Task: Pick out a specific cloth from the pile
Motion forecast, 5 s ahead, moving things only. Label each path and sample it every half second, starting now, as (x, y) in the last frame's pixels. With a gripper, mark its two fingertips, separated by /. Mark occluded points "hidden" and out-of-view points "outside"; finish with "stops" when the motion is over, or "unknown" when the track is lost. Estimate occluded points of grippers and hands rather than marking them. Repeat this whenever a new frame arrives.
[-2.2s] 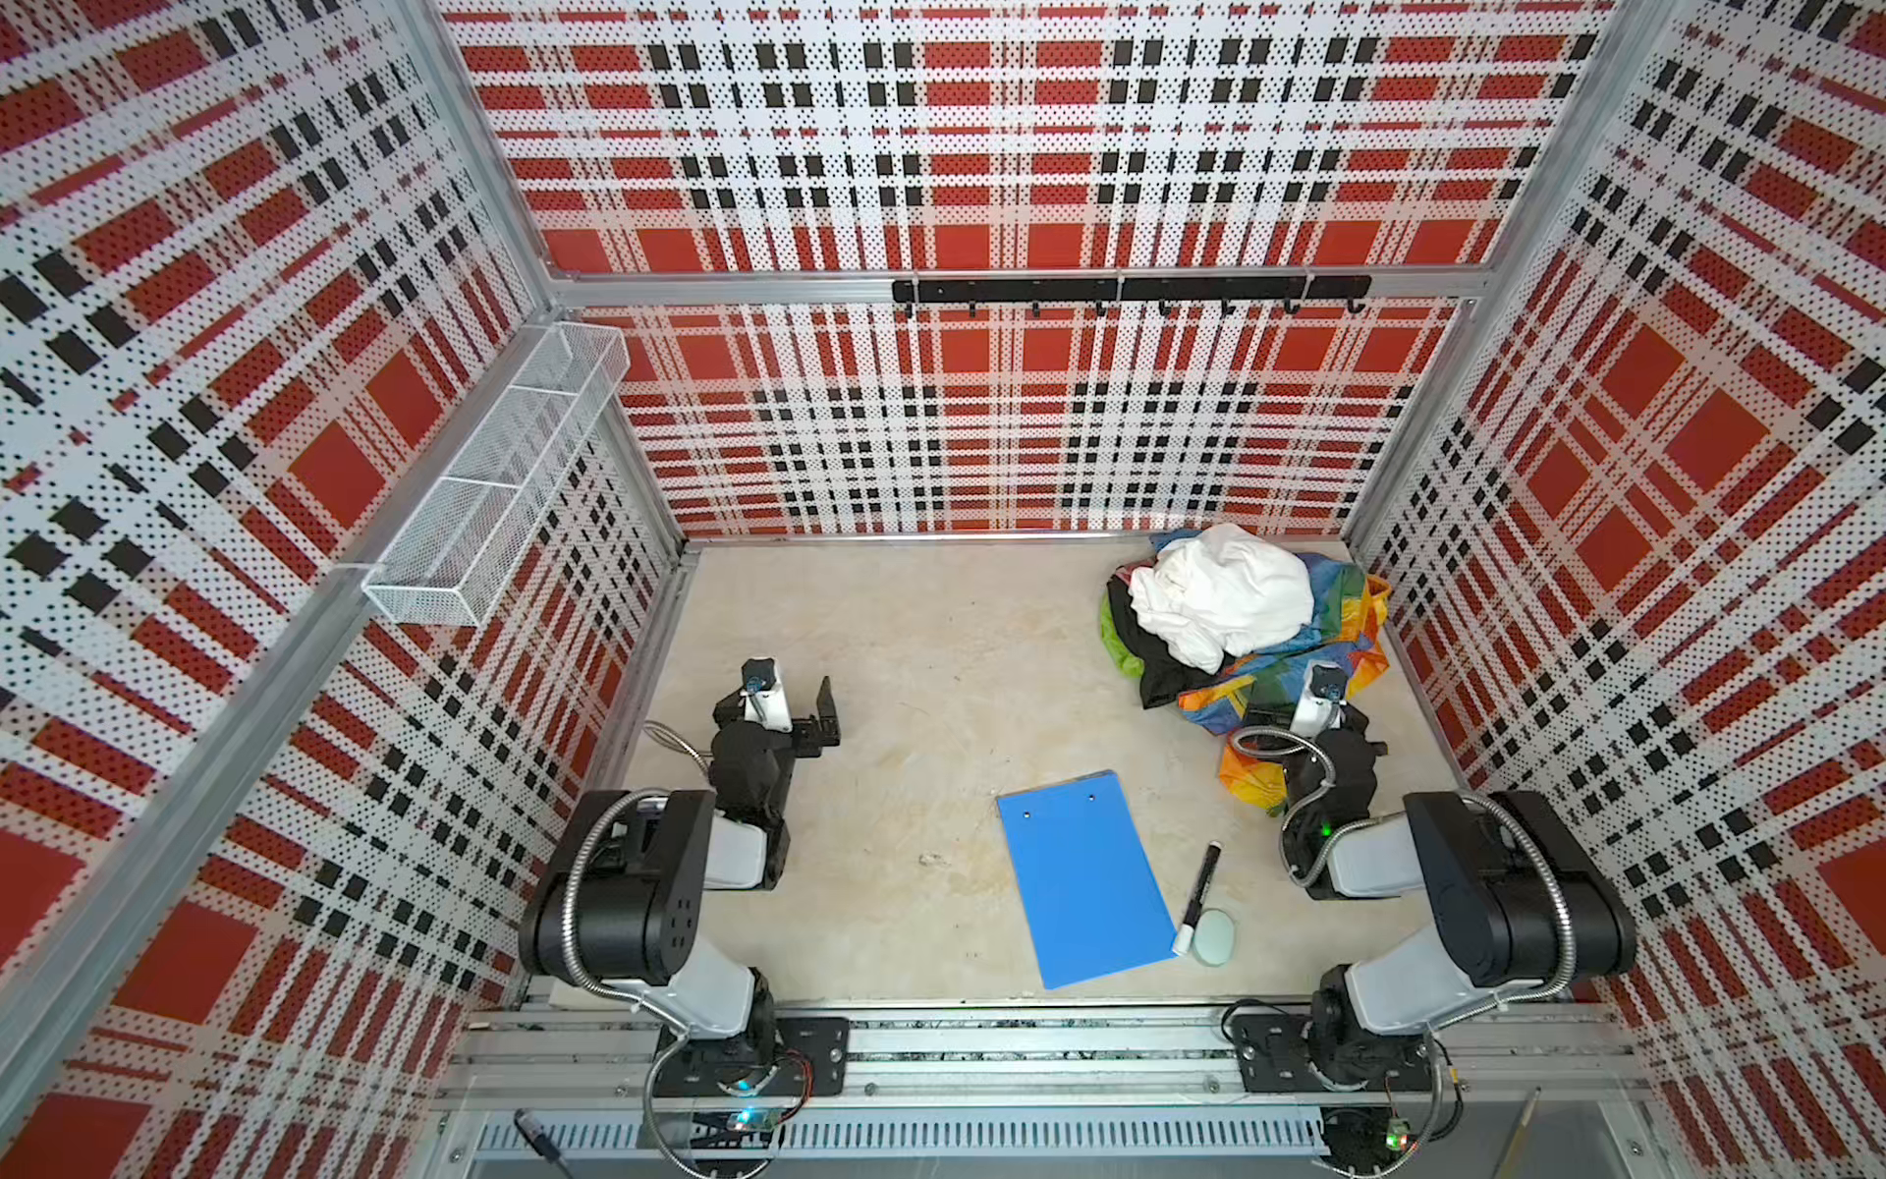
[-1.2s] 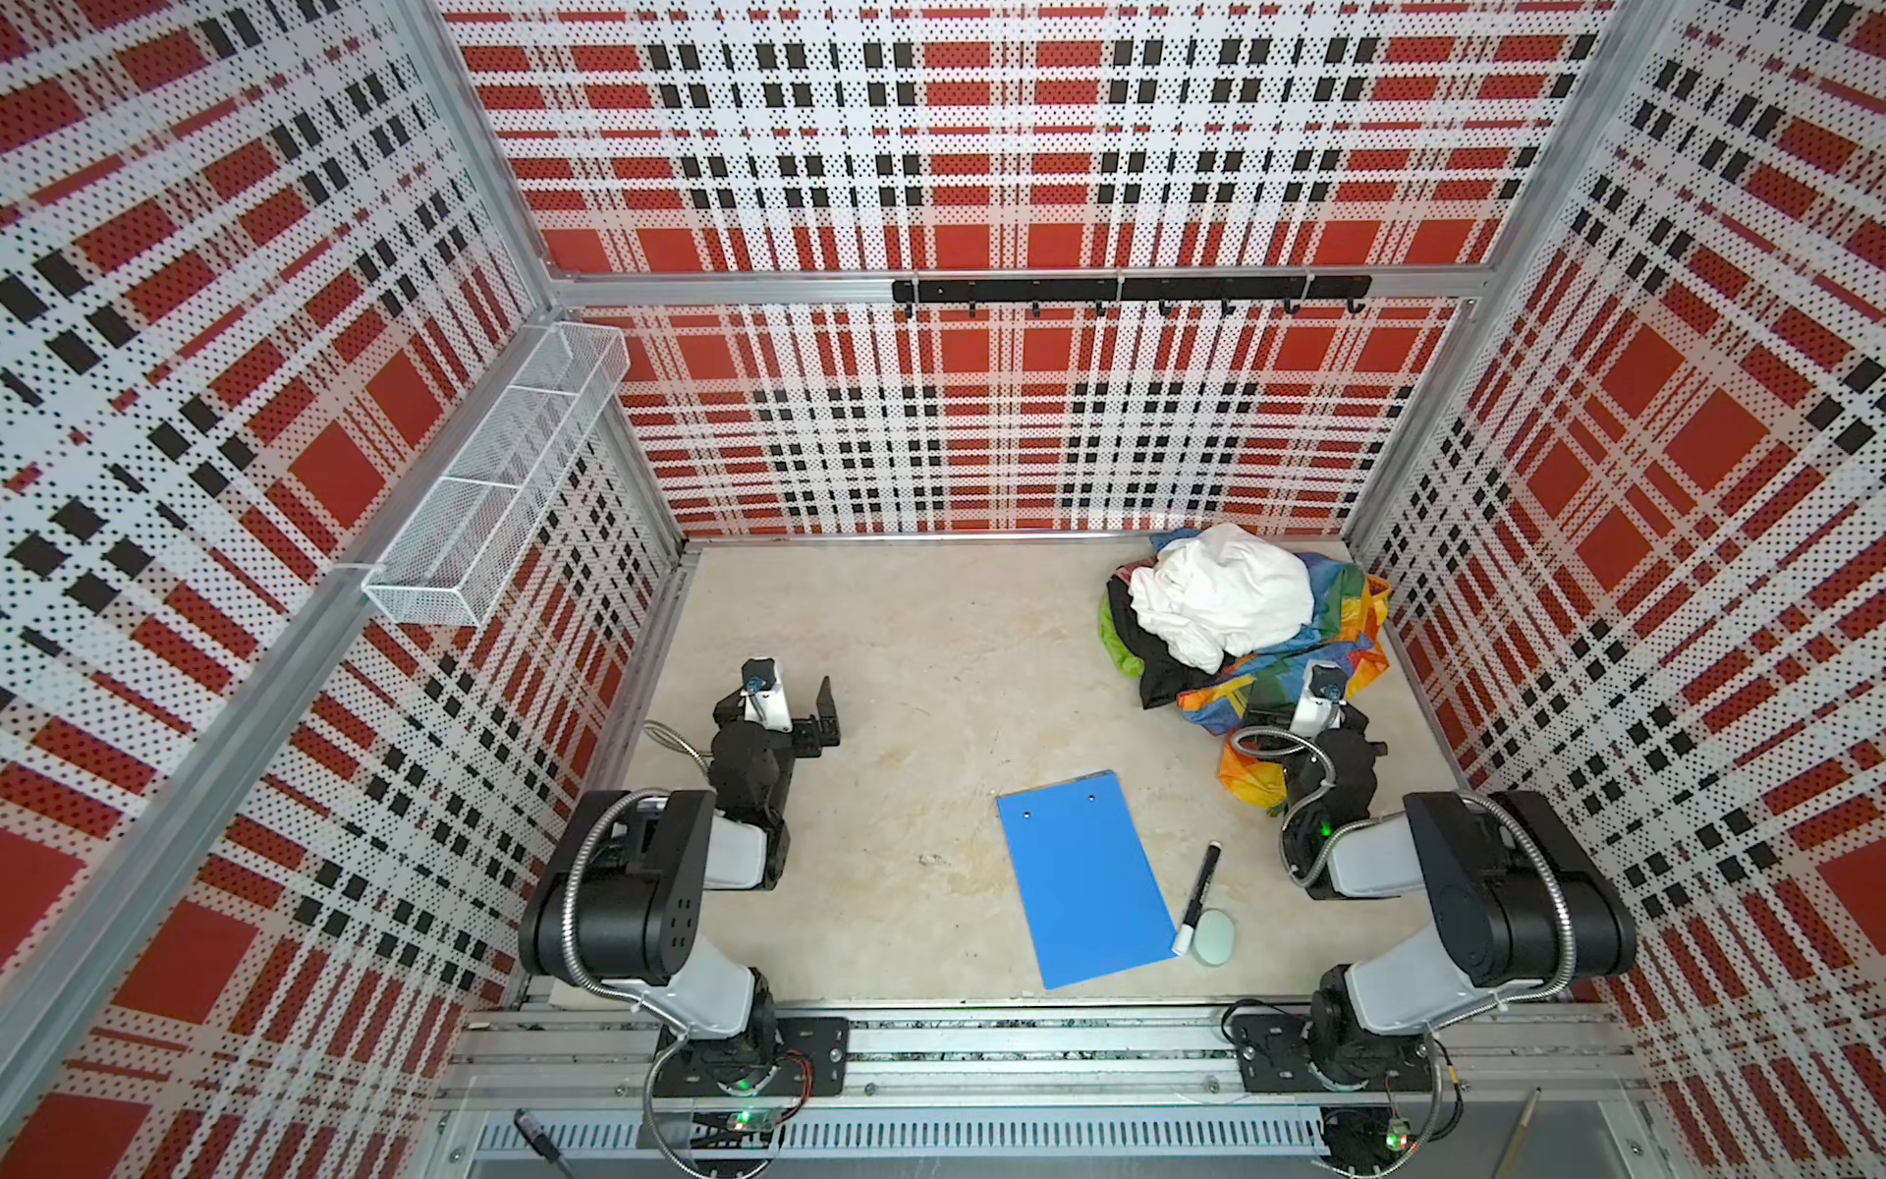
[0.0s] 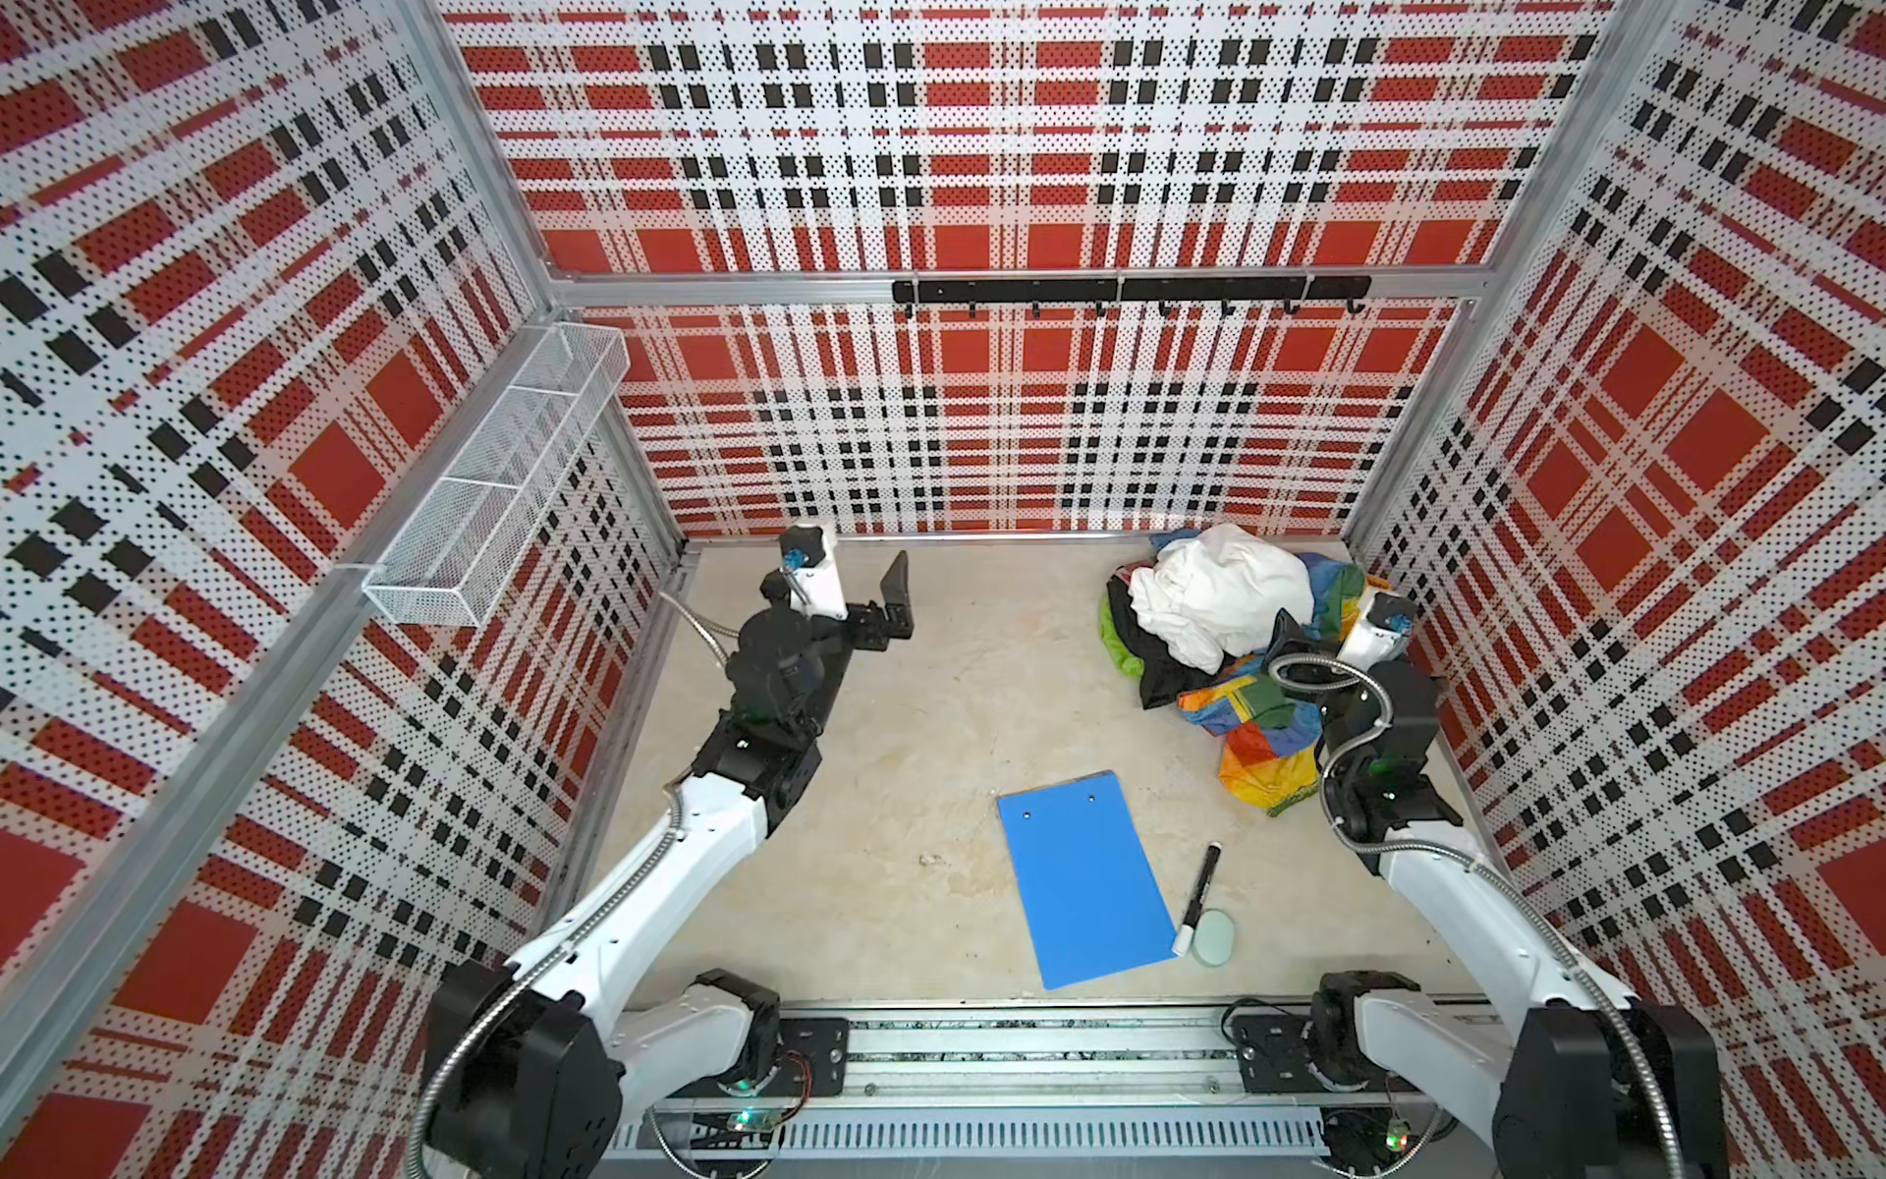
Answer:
rainbow striped cloth: (1282, 663) (1282, 663) (1282, 663) (1282, 662) (1279, 663) (1277, 666) (1281, 665) (1287, 667) (1303, 686) (1339, 718) (1332, 726)
white cloth: (1220, 595) (1220, 595) (1220, 595) (1218, 592) (1214, 588) (1211, 587) (1212, 589) (1216, 591) (1225, 596) (1238, 607) (1253, 629)
black cloth: (1158, 648) (1158, 648) (1158, 648) (1158, 648) (1155, 647) (1152, 646) (1153, 646) (1158, 651) (1174, 666) (1200, 688) (1202, 705)
lime green cloth: (1132, 640) (1132, 640) (1132, 640) (1132, 640) (1132, 640) (1132, 640) (1132, 640) (1137, 644) (1169, 669) (1228, 706) (1201, 699)
robot's left gripper: (818, 554)/(899, 559) (889, 564)/(956, 579) (894, 573)/(958, 587) (901, 575)/(963, 590) (904, 576)/(967, 592) (910, 577)/(972, 595) stops
robot's right gripper: (1279, 614)/(1355, 630) (1251, 612)/(1315, 638) (1261, 641)/(1316, 676) (1256, 657)/(1279, 673) (1280, 624)/(1285, 627) (1294, 606)/(1311, 618) (1260, 653)/(1317, 688) (1268, 703)/(1275, 707) (1318, 658)/(1318, 659) (1343, 619)/(1343, 620) (1320, 684)/(1320, 685)

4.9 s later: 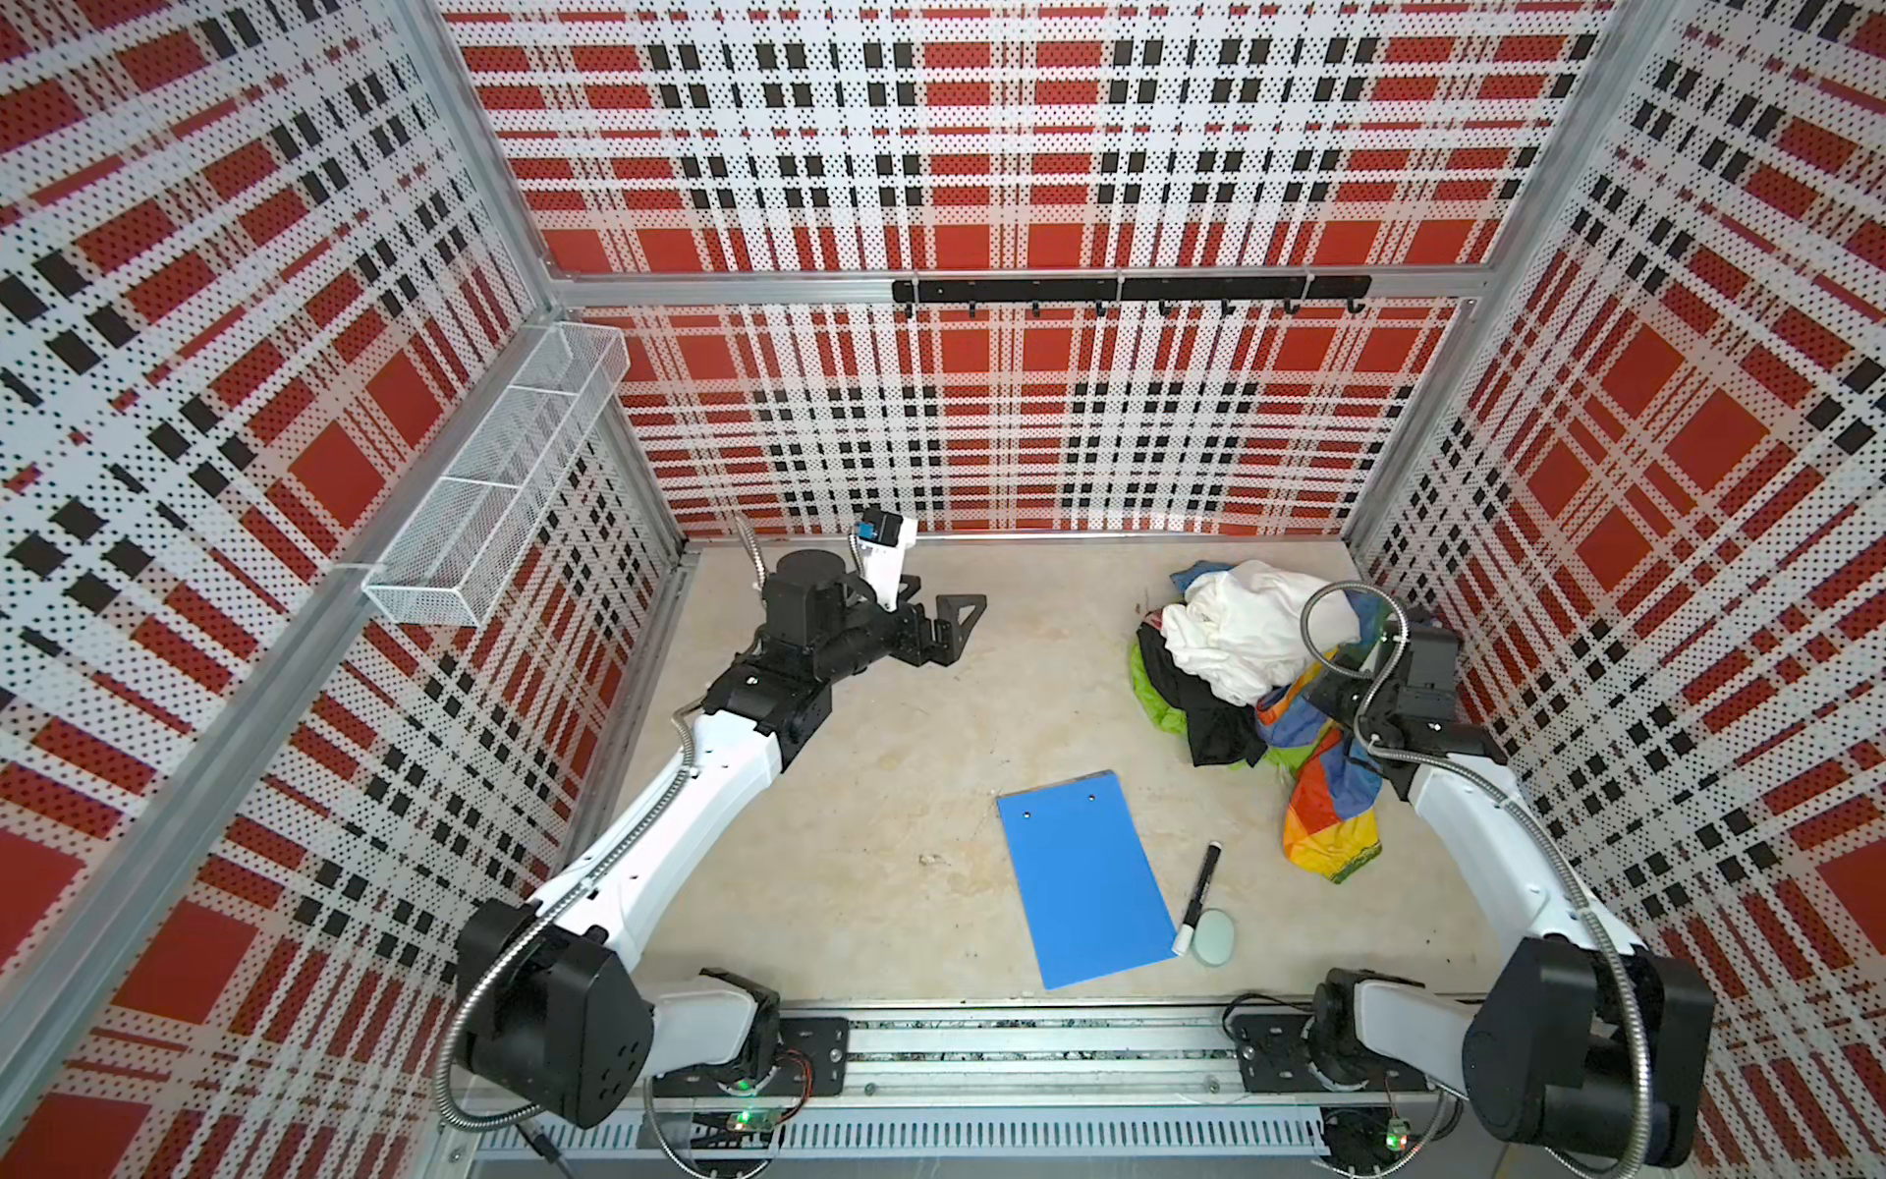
rainbow striped cloth: (1332, 725) (1332, 731) (1335, 734) (1341, 737) (1362, 743) (1340, 707) (1338, 705) (1338, 710) (1344, 707) (1347, 698) (1362, 666)
white cloth: (1252, 628) (1255, 631) (1254, 635) (1261, 636) (1249, 621) (1194, 627) (1178, 624) stops
black cloth: (1202, 704) (1202, 707) (1202, 707) (1211, 706) (1248, 715) (1252, 722) (1249, 722) (1249, 722) (1249, 722) (1252, 715) (1255, 703)
robot's right gripper: (1328, 676)/(1328, 676) (1299, 673)/(1349, 706) (1291, 641)/(1354, 679) (1303, 679)/(1303, 679) (1332, 582)/(1338, 583) (1239, 605)/(1244, 605) (1205, 600)/(1274, 606) (1317, 680)/(1384, 722) (1305, 729)/(1306, 729) (1350, 653)/(1351, 653) (1432, 529)/(1433, 529)

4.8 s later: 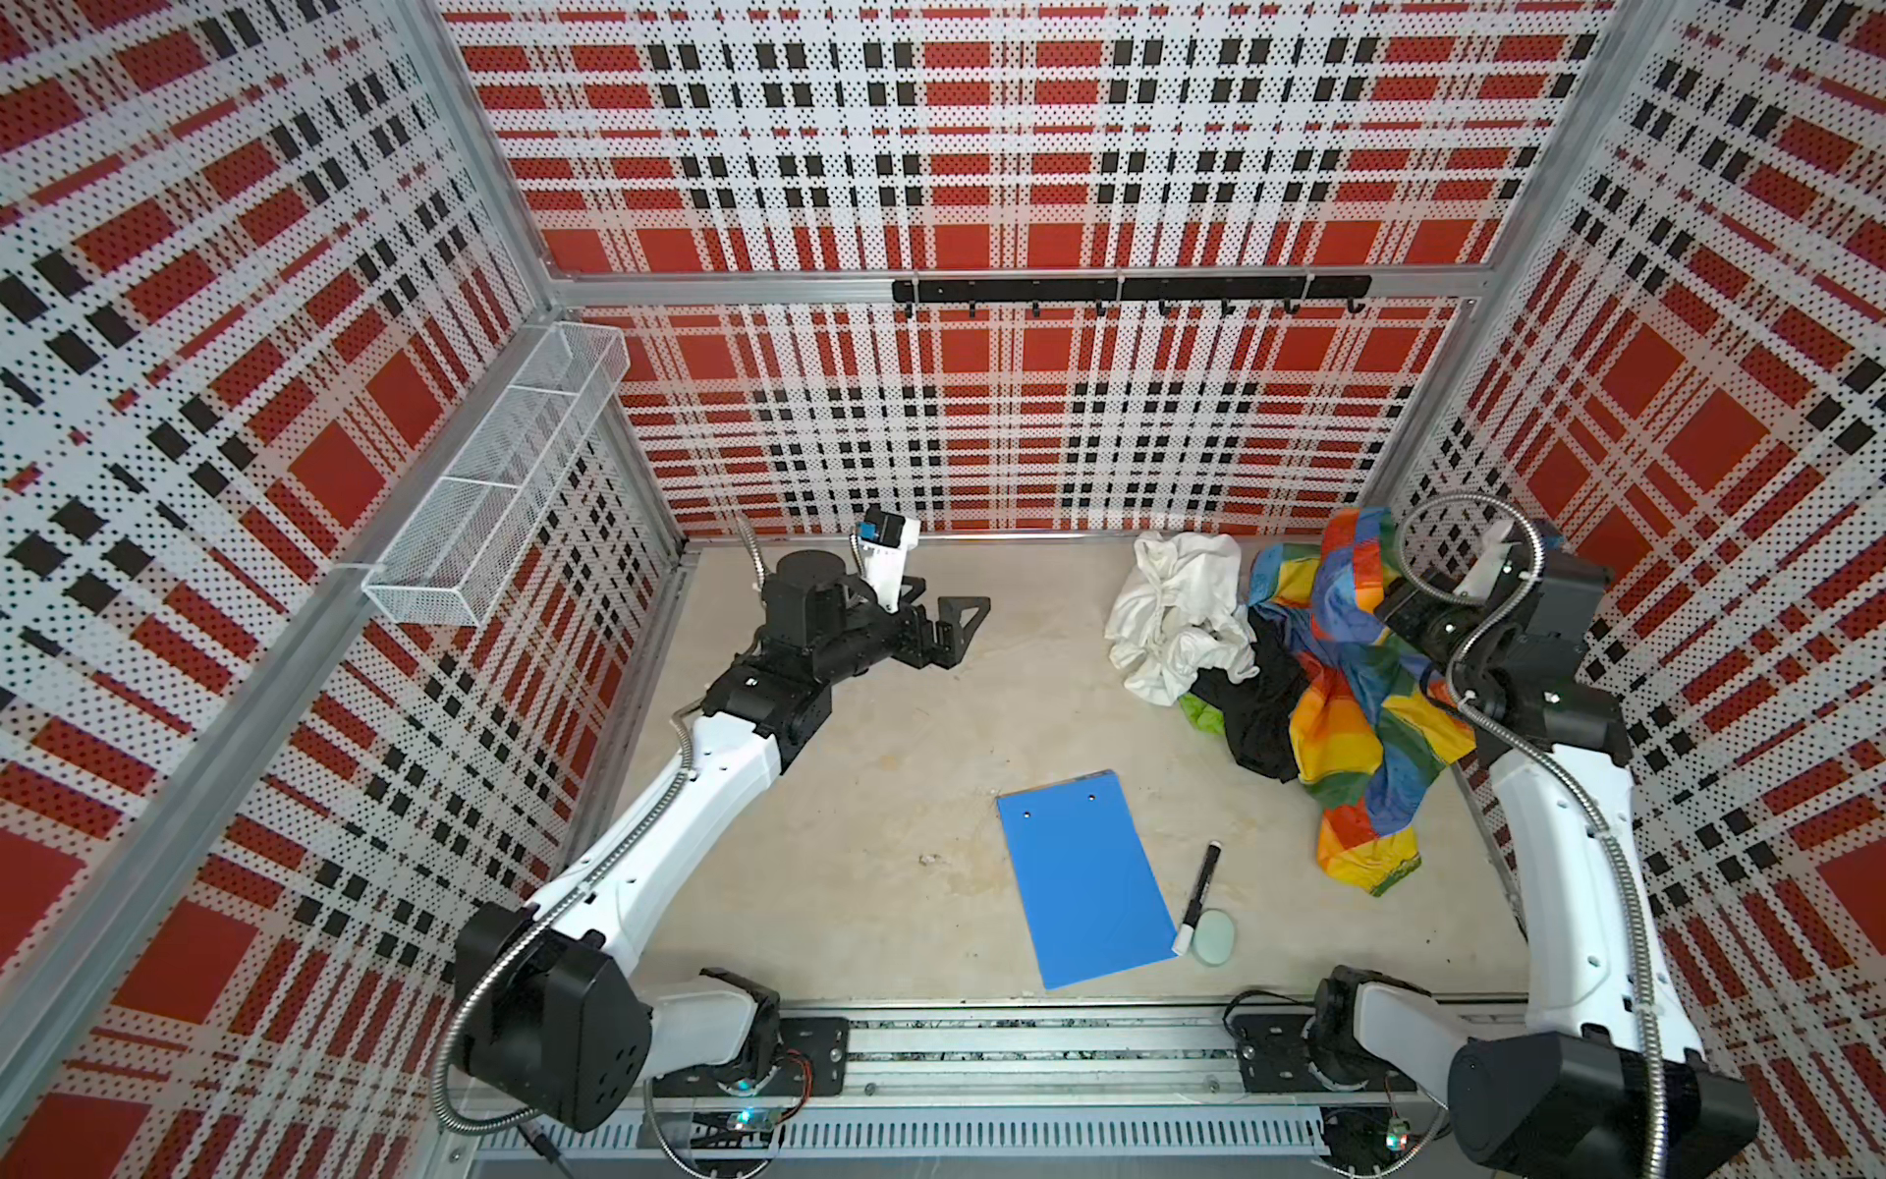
rainbow striped cloth: (1356, 684) (1370, 640) (1374, 595) (1365, 550) (1334, 524) (1298, 522) (1303, 519) (1224, 508) (1036, 525) (946, 595) (972, 638)
lime green cloth: (1232, 707) (1241, 707) (1288, 715) (1331, 718) (1347, 705) stops
robot's left gripper: (928, 584)/(987, 605) (928, 582)/(987, 605) (927, 577)/(984, 600) (931, 572)/(985, 597) (960, 581)/(1006, 613) (1115, 627)/(1145, 690) (1235, 614)/(1255, 639) (1184, 539)/(1184, 540) (992, 453)/(992, 453) (948, 515)/(948, 515) (979, 618)/(998, 621)
robot's right gripper: (1393, 588)/(1393, 588) (1480, 455)/(1480, 456) (1516, 326)/(1516, 326) (1452, 237)/(1452, 237) (1511, 118)/(1511, 118) (1454, 125)/(1454, 125) (1435, 143)/(1435, 143) (1304, 158)/(1304, 158) (1018, 241)/(1018, 241) (949, 352)/(949, 351) (954, 489)/(954, 489)

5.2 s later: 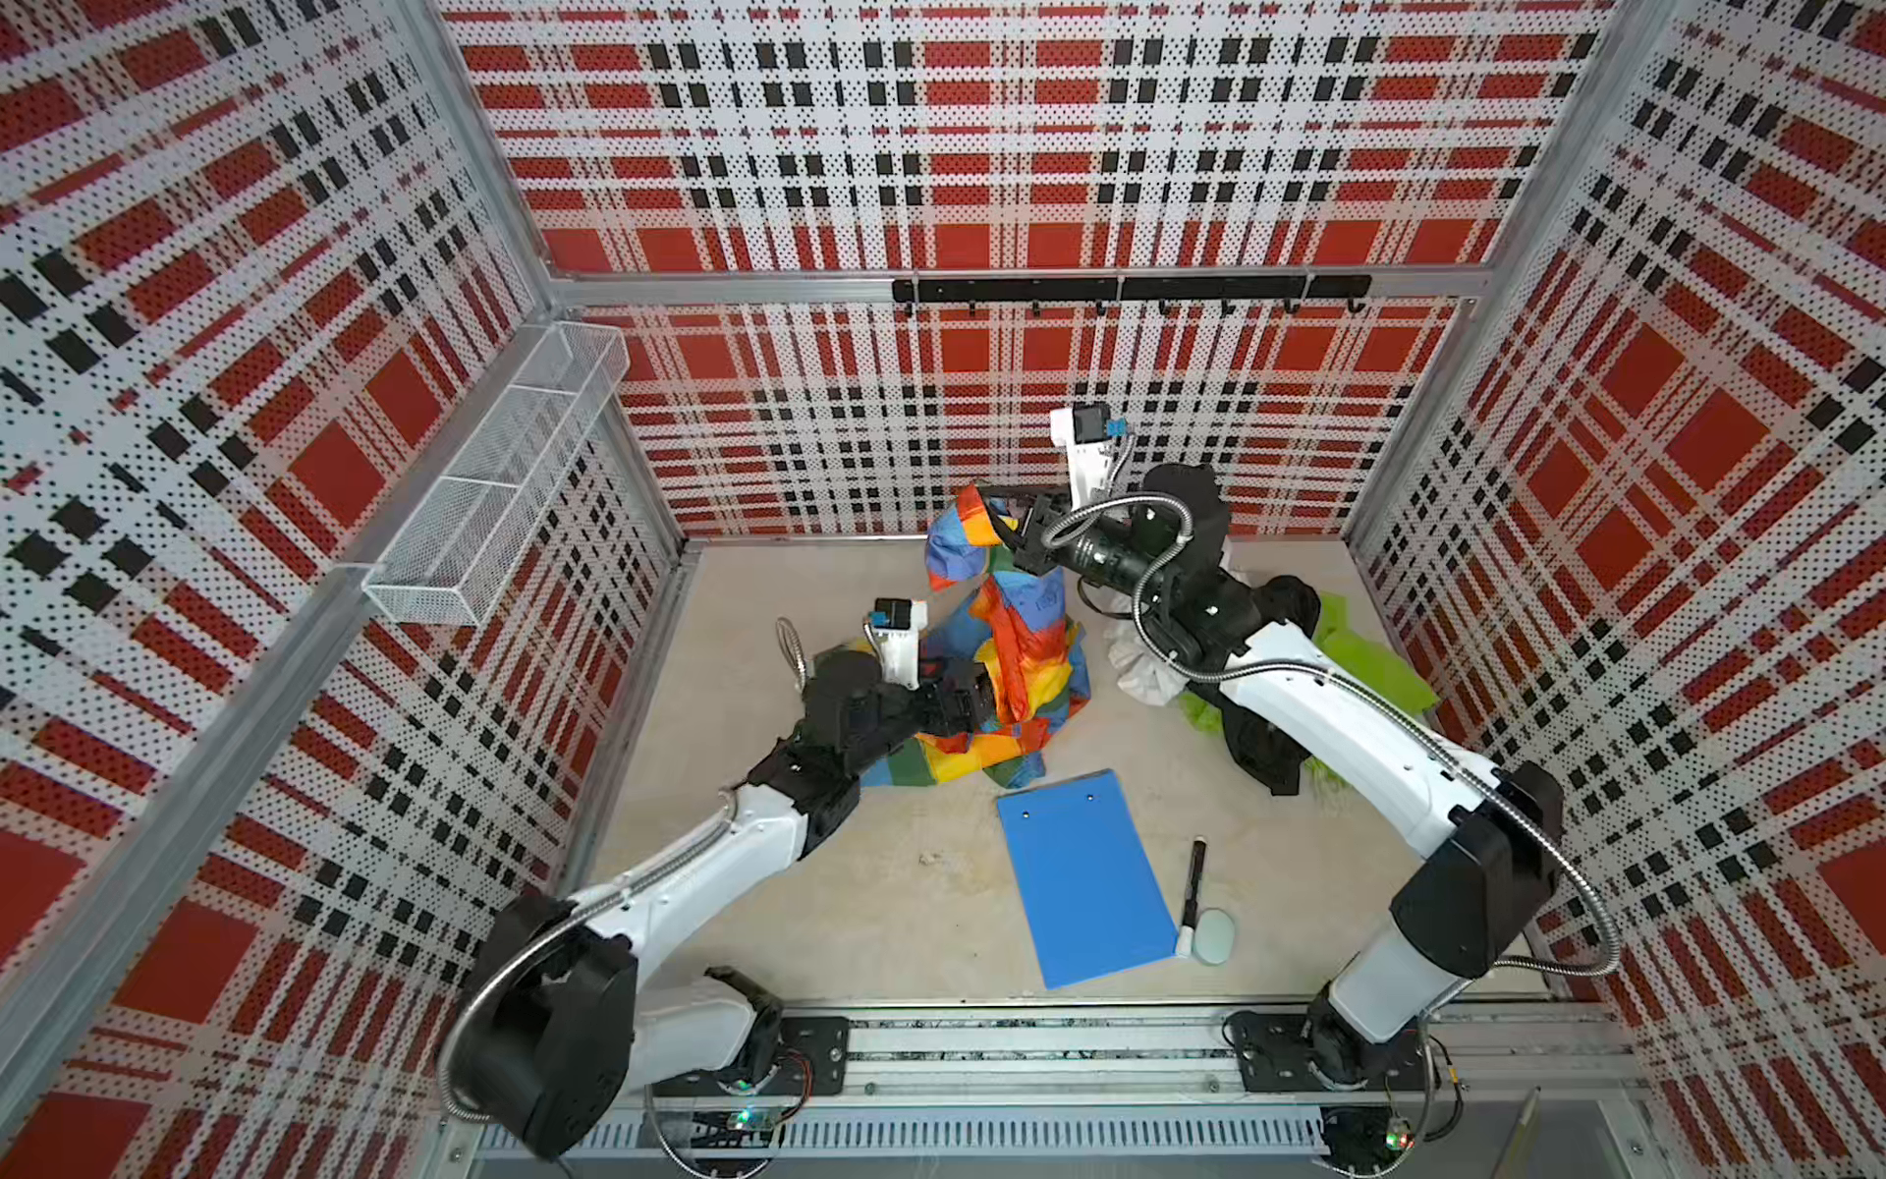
rainbow striped cloth: (984, 657) (979, 671) (947, 693) (940, 704) (952, 702) (941, 692) (927, 675) (934, 663) (952, 650) stops
robot's left gripper: (950, 658)/(999, 664) (872, 692)/(931, 685) (824, 711)/(879, 692) (841, 726)/(897, 707) (863, 729)/(922, 711) (899, 729)/(943, 713) (919, 703)/(962, 686) (920, 681)/(964, 662) (904, 661)/(957, 640) (854, 668)/(920, 654) (743, 706)/(812, 679)
robot's right gripper: (974, 492)/(974, 491) (966, 513)/(966, 513) (883, 622)/(883, 622) (921, 642)/(960, 642) (1026, 661)/(1082, 666) (991, 685)/(1022, 689) (954, 667)/(981, 668) (995, 654)/(1041, 654) (1043, 672)/(1097, 665) (1124, 667)/(1191, 659) (1186, 682)/(1267, 682)

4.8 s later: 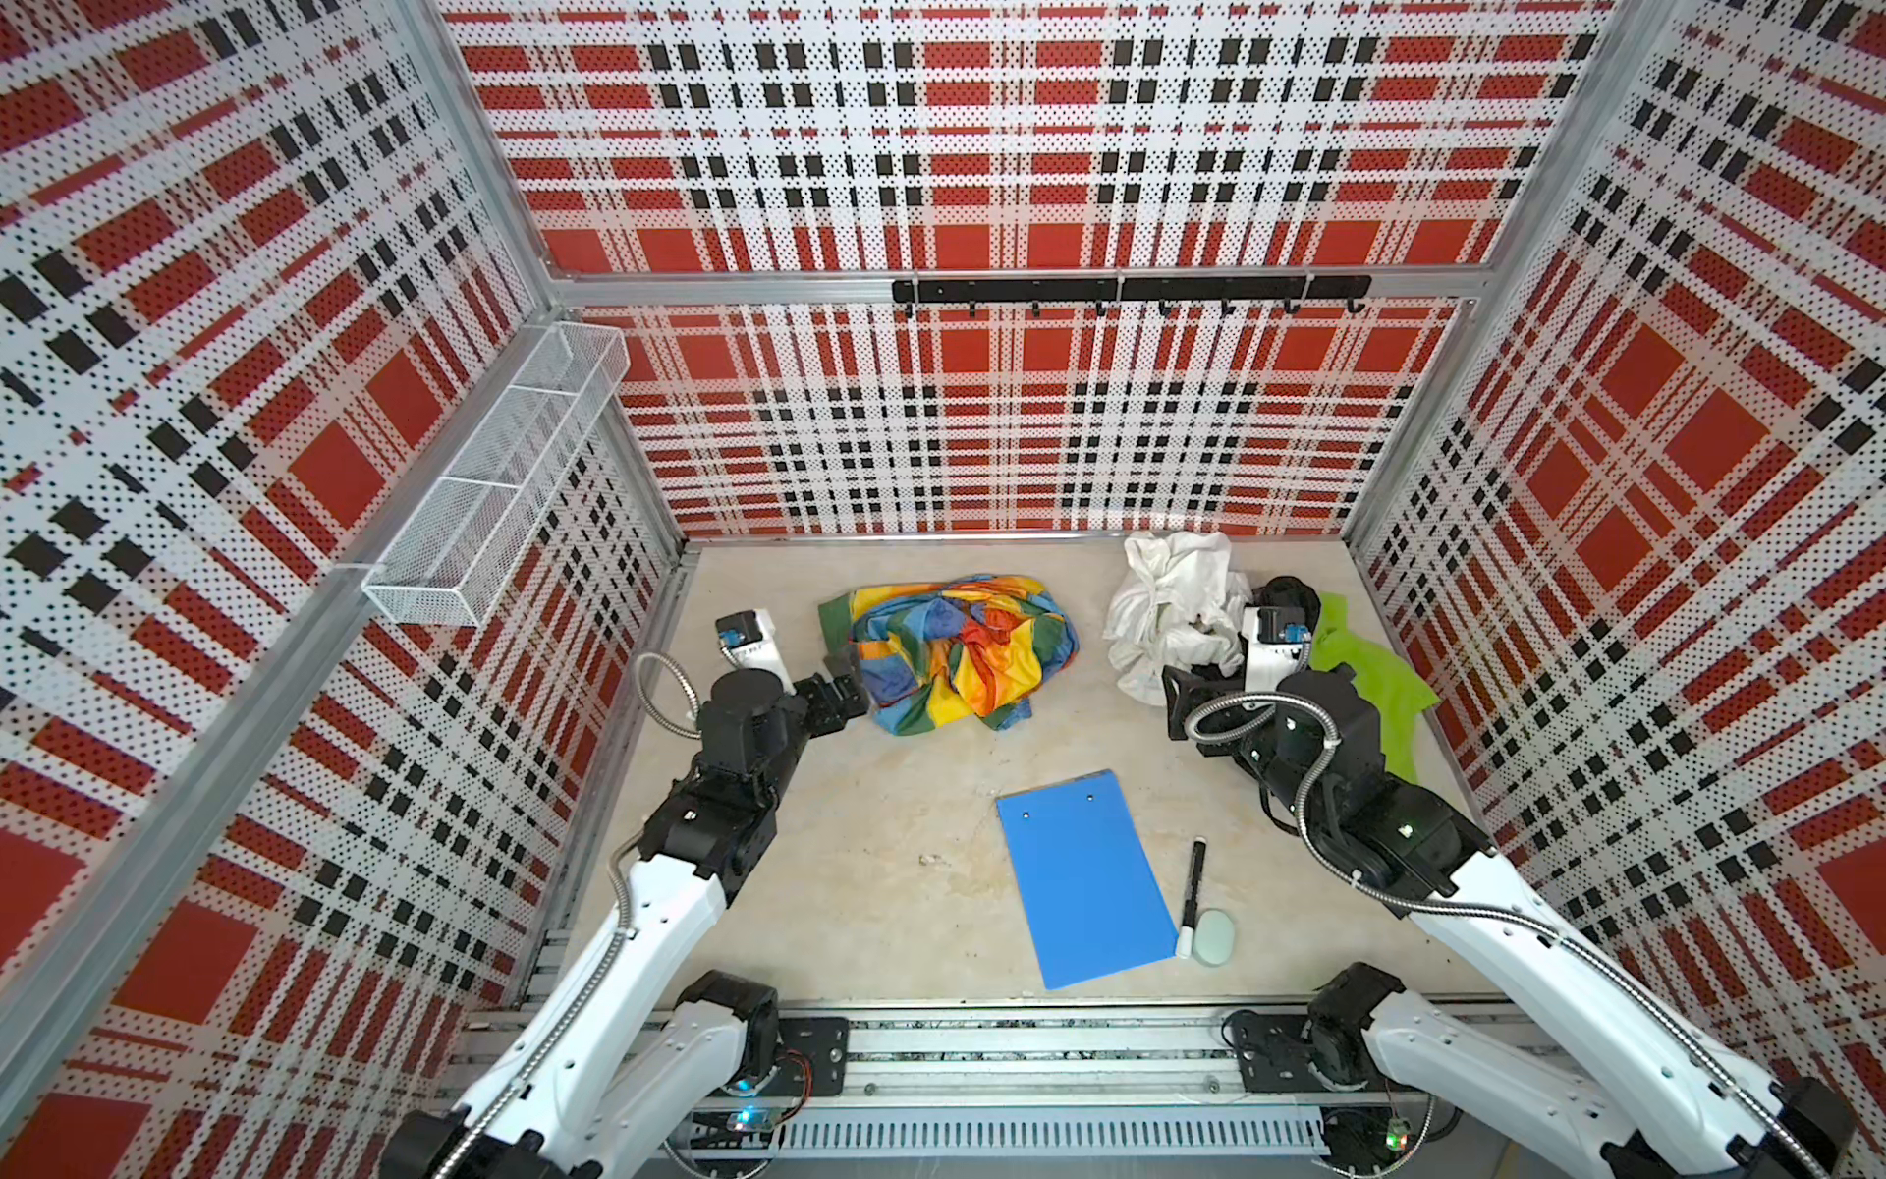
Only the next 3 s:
robot's left gripper: (784, 668)/(855, 649) (732, 703)/(803, 680) (742, 707)/(813, 696) (749, 692)/(819, 686) (748, 686)/(819, 681) stops
robot's right gripper: (1165, 669)/(1242, 665) (1222, 693)/(1305, 699) (1261, 696)/(1337, 715) (1282, 682)/(1358, 704) (1274, 683)/(1348, 701) (1261, 683)/(1335, 695) (1249, 675)/(1323, 680)

